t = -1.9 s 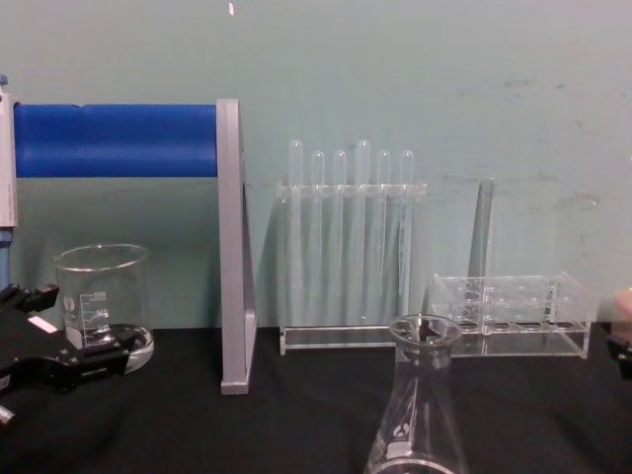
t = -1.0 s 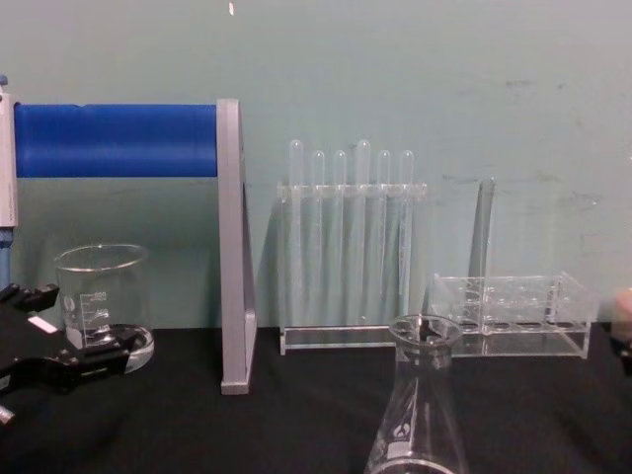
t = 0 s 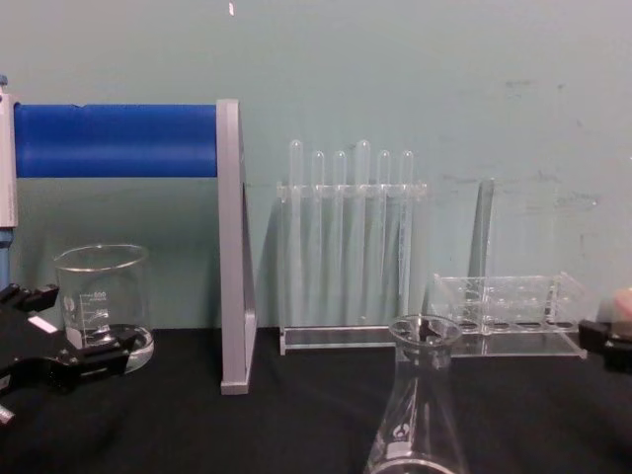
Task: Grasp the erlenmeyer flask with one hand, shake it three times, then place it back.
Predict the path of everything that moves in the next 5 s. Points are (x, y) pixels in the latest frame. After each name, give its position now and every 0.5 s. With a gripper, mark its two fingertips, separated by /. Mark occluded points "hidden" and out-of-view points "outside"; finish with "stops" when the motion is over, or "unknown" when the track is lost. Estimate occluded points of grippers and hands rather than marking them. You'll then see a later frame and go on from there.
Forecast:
robot's right gripper: (585, 329)/outside (554, 347)/(604, 292) (510, 372)/(554, 313) (462, 394)/(506, 337) (423, 392)/(468, 338) (394, 383)/(439, 331) (384, 387)/(427, 335) (383, 388)/(426, 336) (383, 388)/(426, 336) (387, 380)/(420, 340) (395, 371)/(414, 347)

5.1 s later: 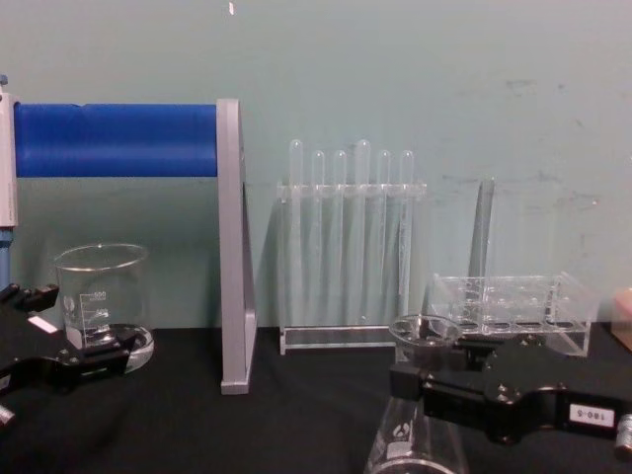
glass erlenmeyer flask: (418, 434) (413, 423) (451, 359) (520, 295) (510, 295) (358, 322) (382, 319) (561, 280) (630, 281) (425, 303) (372, 317)
robot's right gripper: (395, 371)/(414, 347) (395, 371)/(414, 347) (421, 289)/(447, 272) (526, 219)/(559, 210) (517, 216)/(551, 207) (333, 247)/(366, 230) (319, 242)/(353, 226) (551, 208)/(589, 199) outside (422, 225)/(458, 212) (302, 248)/(337, 230)

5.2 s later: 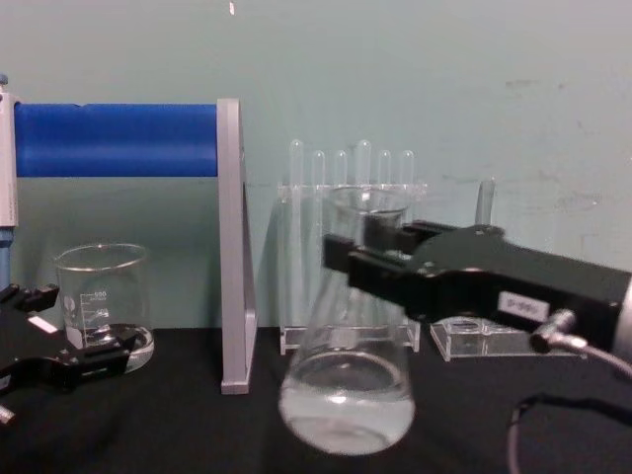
glass erlenmeyer flask: (351, 323) (507, 301) (605, 288) (468, 308) (332, 329) (438, 300) (581, 280) (557, 294) (445, 318) (401, 337) (403, 347)
robot's right gripper: (330, 244)/(364, 228) (563, 219)/(600, 209) outside (475, 228)/(508, 217) (315, 250)/(348, 234) (406, 226)/(439, 215) (604, 207)/outside (626, 213)/outside (421, 245)/(452, 233) (389, 259)/(419, 245) (391, 264)/(420, 250)

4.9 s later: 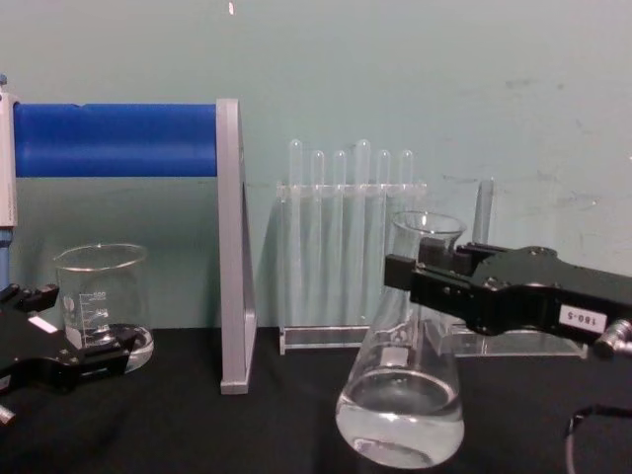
glass erlenmeyer flask: (404, 343) (400, 363) (396, 384) (390, 401) (387, 414) (385, 424) (383, 427) stops
robot's right gripper: (392, 262)/(421, 249) (386, 287)/(414, 271) (379, 312)/(406, 295) (373, 329)/(399, 310) (365, 344)/(391, 324) (362, 357)/(387, 336) (359, 362)/(384, 341) (359, 367)/(384, 346) (359, 367)/(385, 346) (359, 368)/(385, 347) (354, 375)/(389, 346)

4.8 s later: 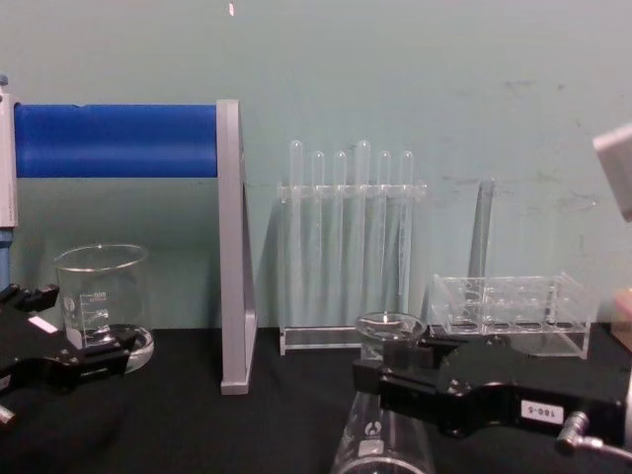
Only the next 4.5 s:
robot's right gripper: (359, 368)/(385, 347) (347, 381)/(396, 340) (345, 383)/(400, 337) (345, 387)/(400, 337) (379, 417)/(430, 357) (476, 374)/(534, 327) (558, 275)/outside (534, 326)/(613, 307) (530, 342)/(609, 324) (530, 341)/(609, 323)

